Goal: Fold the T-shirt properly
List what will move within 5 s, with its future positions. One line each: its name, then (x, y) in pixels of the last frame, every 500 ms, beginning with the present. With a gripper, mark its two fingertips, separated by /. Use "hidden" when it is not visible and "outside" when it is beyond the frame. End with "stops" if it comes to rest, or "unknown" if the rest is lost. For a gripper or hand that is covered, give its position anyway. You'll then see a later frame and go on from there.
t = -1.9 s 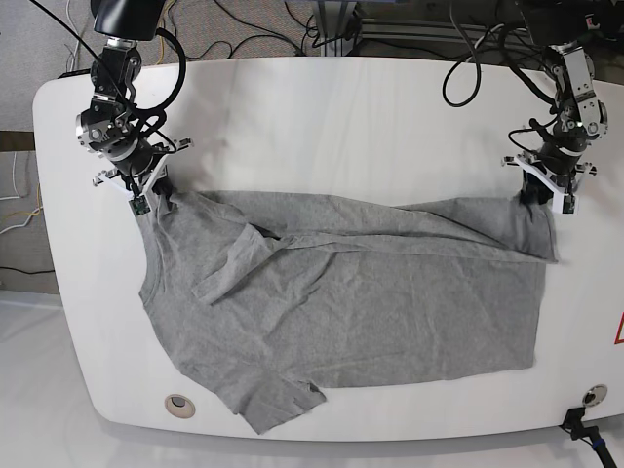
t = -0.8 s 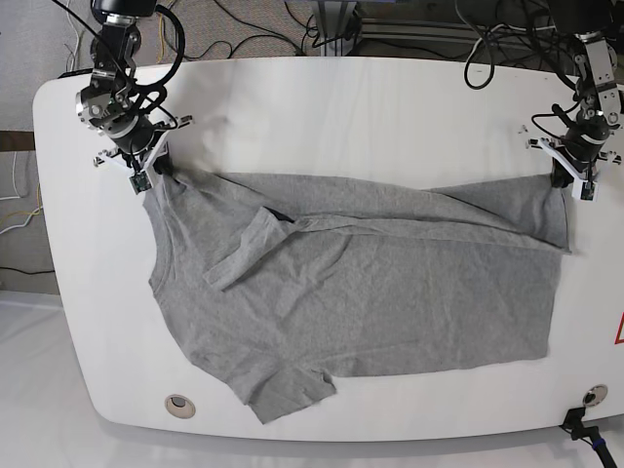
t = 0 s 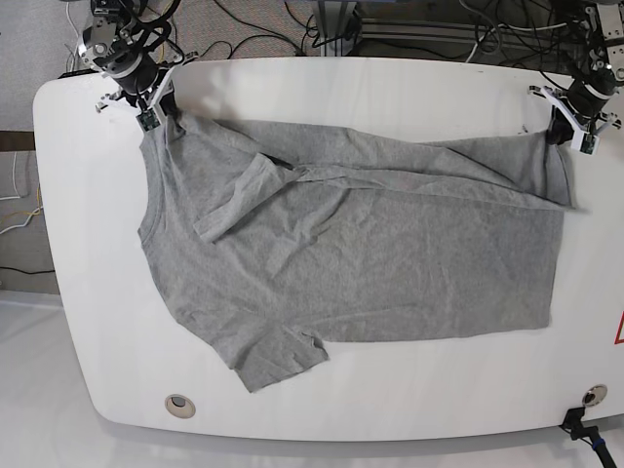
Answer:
grey T-shirt: (344, 238) (348, 205) (340, 193) (335, 186) (333, 188) (333, 189) (332, 188) (331, 187) (331, 187) (332, 188) (333, 196)
robot's left gripper: (547, 139)/(546, 139) (560, 107)/(559, 107) (542, 105)/(540, 105) (538, 110)/(536, 109) (542, 114)/(532, 111) (543, 121)/(532, 117) (543, 126)/(532, 122) (542, 133)/(531, 130) stops
robot's right gripper: (169, 114)/(168, 114) (167, 76)/(166, 77) (175, 53)/(173, 54) (162, 73)/(161, 73) (161, 75)/(151, 80) (156, 94)/(133, 105) (133, 142)/(109, 152) (175, 176)/(151, 186) (173, 190)/(158, 195) (170, 182)/(170, 182) (170, 196)/(170, 196)

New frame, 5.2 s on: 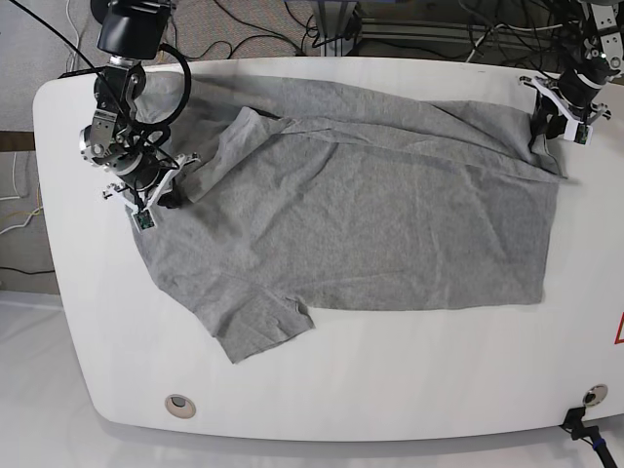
robot's left gripper: (542, 133)/(531, 129) (543, 116)/(532, 113) (565, 93)/(550, 86) (582, 134)/(557, 123) (617, 197)/(589, 194) (602, 212)/(575, 210) (585, 237)/(558, 237) (580, 247)/(554, 249) (589, 250)/(565, 257) (557, 260)/(534, 264) (569, 262)/(546, 267)
robot's right gripper: (173, 205)/(173, 205) (178, 212)/(178, 212) (179, 210)/(179, 210) (180, 208)/(180, 208) (182, 208)/(182, 208) (172, 216)/(172, 216) (183, 255)/(165, 262) (197, 286)/(176, 290) (181, 289)/(160, 290) (174, 287)/(154, 287) (180, 281)/(176, 281)

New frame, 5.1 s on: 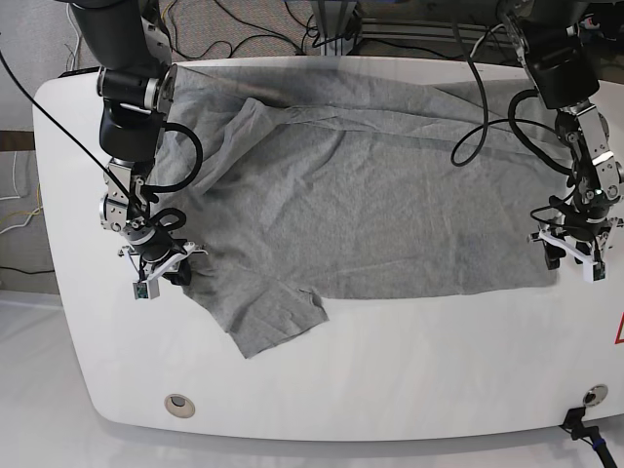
grey T-shirt: (340, 191) (340, 191) (340, 191) (340, 191) (340, 191) (340, 191) (341, 188) (341, 179) (339, 166) (337, 150) (333, 145)
robot's left gripper: (574, 267)/(551, 271) (577, 273)/(554, 279) (568, 260)/(548, 268) (548, 268)/(527, 276) (534, 268)/(534, 268) (534, 266)/(533, 266) (546, 268)/(545, 269) (545, 261)/(544, 261) (545, 234)/(544, 234) (545, 195)/(544, 194) (512, 164)/(511, 163)
robot's right gripper: (182, 282)/(180, 281) (182, 279)/(180, 279) (182, 279)/(180, 279) (184, 278)/(182, 278) (185, 276)/(183, 276) (182, 275)/(180, 275) (172, 277)/(170, 278) (171, 272)/(169, 273) (176, 229)/(174, 230) (164, 201)/(162, 202) (180, 156)/(178, 157)

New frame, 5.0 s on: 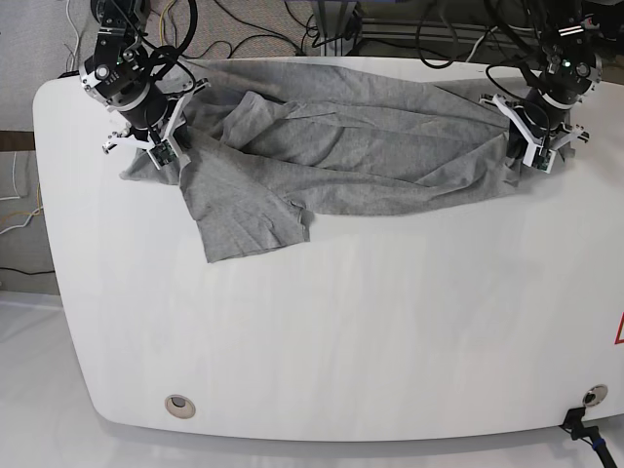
grey T-shirt: (333, 145) (334, 143) (335, 140) (337, 138) (342, 136) (340, 128) (348, 115) stops
robot's left gripper: (512, 164)/(511, 163) (571, 184)/(570, 184) (543, 208)/(542, 208) (501, 232)/(500, 232) (538, 211)/(537, 211) (550, 163)/(549, 162) (571, 150)/(570, 149) (575, 163)/(574, 163) (589, 171)/(561, 163) (551, 179)/(521, 168) (517, 150)/(517, 150)
robot's right gripper: (180, 156)/(178, 157) (174, 189)/(171, 190) (193, 214)/(191, 215) (202, 241)/(199, 241) (196, 182)/(193, 182) (183, 145)/(180, 145) (178, 141)/(175, 141) (175, 144)/(172, 145) (184, 148)/(161, 153) (209, 152)/(184, 159) (212, 137)/(212, 137)

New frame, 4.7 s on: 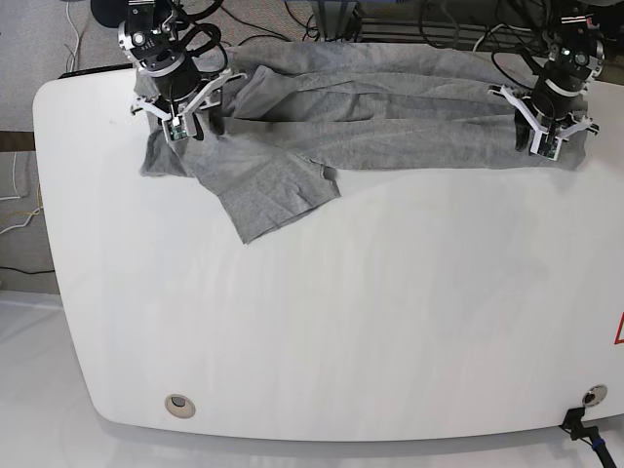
grey T-shirt: (352, 115) (352, 117) (357, 144) (352, 171) (343, 171) (339, 172) (339, 172) (340, 171) (342, 170) stops
robot's left gripper: (526, 157)/(517, 154) (513, 138)/(513, 138) (517, 159)/(517, 159) (511, 192)/(511, 192) (519, 199)/(519, 199) (517, 199)/(516, 199) stops
robot's right gripper: (218, 136)/(202, 140) (213, 131)/(213, 131) (216, 160)/(215, 160) (210, 189)/(210, 189) (203, 185)/(203, 185) (210, 241)/(191, 246) (228, 262)/(201, 266) (249, 265)/(223, 268) (251, 259)/(247, 260) (250, 253)/(248, 254) (246, 229)/(243, 230)

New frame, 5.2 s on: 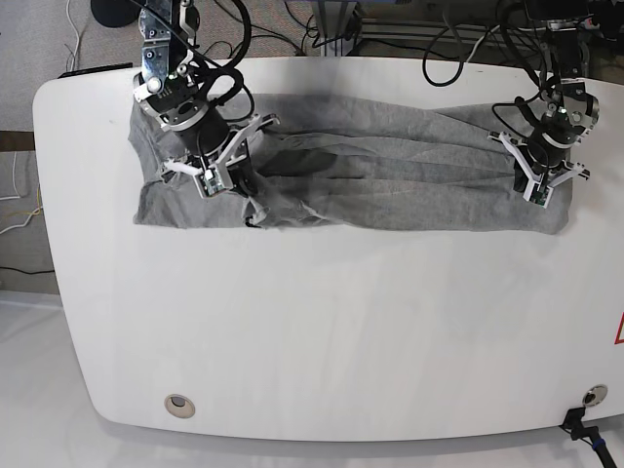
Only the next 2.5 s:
robot's left gripper: (516, 194)/(516, 194) (516, 195)/(516, 195) (516, 195)/(516, 195) (514, 194)/(514, 194) (510, 201)/(510, 201) (505, 206)/(504, 206)
robot's right gripper: (248, 200)/(245, 201) (259, 141)/(257, 143) (272, 130)/(242, 145) (243, 192)/(209, 206) (232, 209)/(198, 215) (236, 196)/(203, 201)

